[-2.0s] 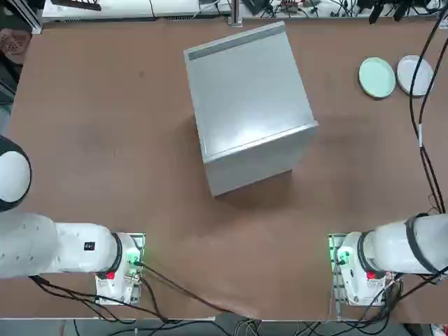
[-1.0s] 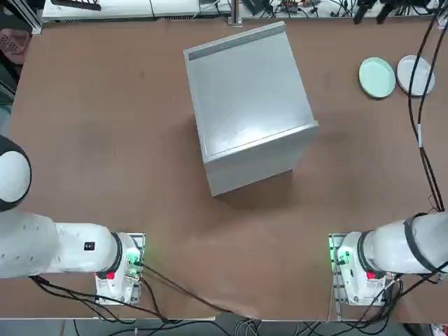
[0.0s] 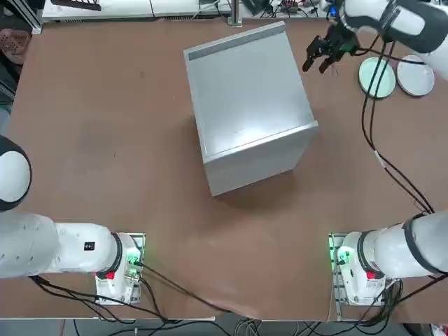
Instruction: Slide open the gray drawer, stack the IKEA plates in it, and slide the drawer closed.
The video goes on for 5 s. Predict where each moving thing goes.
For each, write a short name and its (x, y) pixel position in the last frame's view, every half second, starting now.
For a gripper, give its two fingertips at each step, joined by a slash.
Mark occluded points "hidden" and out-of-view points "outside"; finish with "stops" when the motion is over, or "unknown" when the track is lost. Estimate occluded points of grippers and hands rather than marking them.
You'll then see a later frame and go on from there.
gray wooden drawer: hidden hidden hidden hidden hidden hidden (287, 94) (303, 90) (311, 88) (317, 86) (323, 84)
right gripper: (305, 70)/(321, 72) (300, 77)/(315, 80) (300, 78)/(313, 81) (297, 77)/(309, 83) (295, 78)/(307, 87) (297, 81)/(307, 87) (309, 77)/(318, 84) (325, 73)/(335, 80) (339, 66)/(350, 71) (352, 58)/(365, 60) (366, 50)/(379, 50)

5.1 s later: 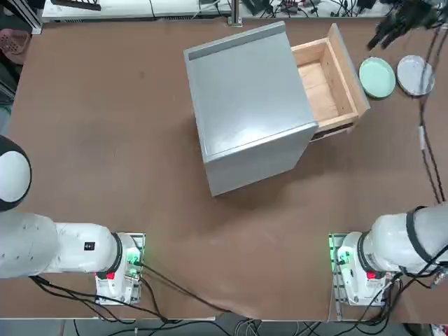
mint green plate: (377, 78) (377, 78) (377, 78) (377, 78) (377, 78) (377, 78) (378, 76) (381, 56) (389, 24) (378, 18) (340, 47)
right gripper: (369, 48)/(383, 48) (394, 52)/(410, 55) (400, 66)/(417, 73) (393, 78)/(407, 88) (389, 85)/(400, 94) (388, 89)/(396, 97) (389, 87)/(393, 91) (397, 63)/(400, 66) (409, 30)/(413, 33) (400, 20)/(403, 23) (361, 44)/(364, 47)

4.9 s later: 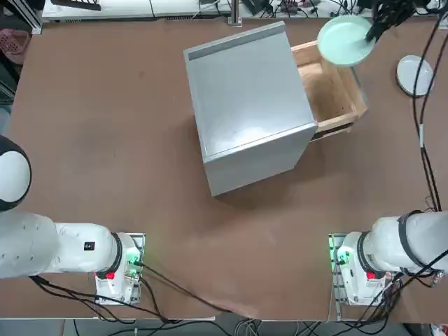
mint green plate: (346, 41) (324, 65) (311, 82) (304, 90) (299, 92) stops
right gripper: (367, 39)/(371, 42) (344, 60)/(348, 62) (330, 72)/(338, 72) (323, 74)/(339, 73) (363, 43)/(387, 39) (408, 43)/(433, 43) (425, 55)/(443, 59) (432, 66)/(445, 73) (428, 75)/(440, 88) (425, 83)/(434, 98) (422, 86)/(431, 99)

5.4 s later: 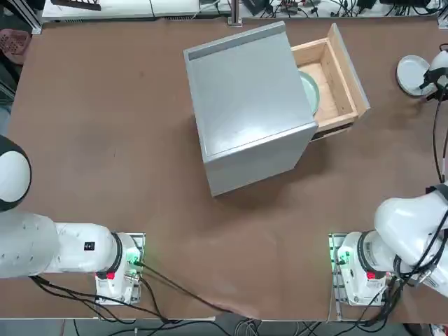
white plate: (415, 76) (415, 67) (414, 58) (419, 24) (390, 10) (357, 48) (339, 70) (320, 81) (306, 87) (301, 91) (298, 93)
right gripper: (420, 88)/(428, 99) (425, 77)/(431, 85) (430, 66)/(434, 70) (439, 34)/(443, 39) (410, 13)/(414, 17) (377, 42)/(381, 45) (358, 60)/(362, 62) (338, 71)/(341, 72) (323, 77)/(328, 78) (322, 69)/(335, 69) (333, 55)/(354, 52)

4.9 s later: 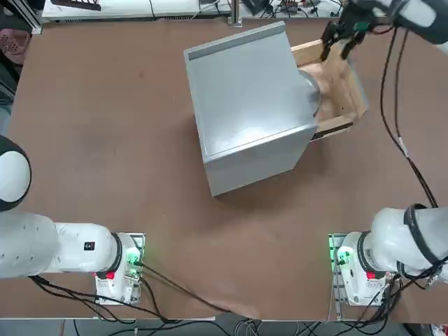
gray wooden drawer: (324, 84) (324, 84) (324, 84) (316, 86) (309, 88) (295, 92) (288, 94) hidden hidden hidden hidden
right gripper: (323, 60)/(344, 59) (363, 50)/(379, 47) (368, 64)/(372, 63) (351, 66)/(355, 66) (335, 69)/(338, 69) (321, 76)/(325, 76) (307, 79)/(310, 79) (299, 80)/(302, 80) (309, 66)/(317, 66) (330, 40)/(346, 39) (352, 17)/(375, 15)

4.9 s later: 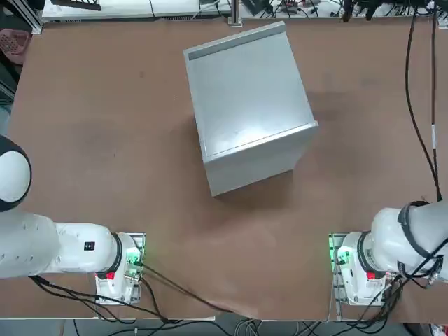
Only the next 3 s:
right gripper: (345, 21)/(368, 20) (360, 9)/(384, 6) (376, 15)/(401, 12) (377, 21)/(402, 19) (373, 24)/(398, 23) (370, 23)/(395, 23) (369, 23)/(393, 22)

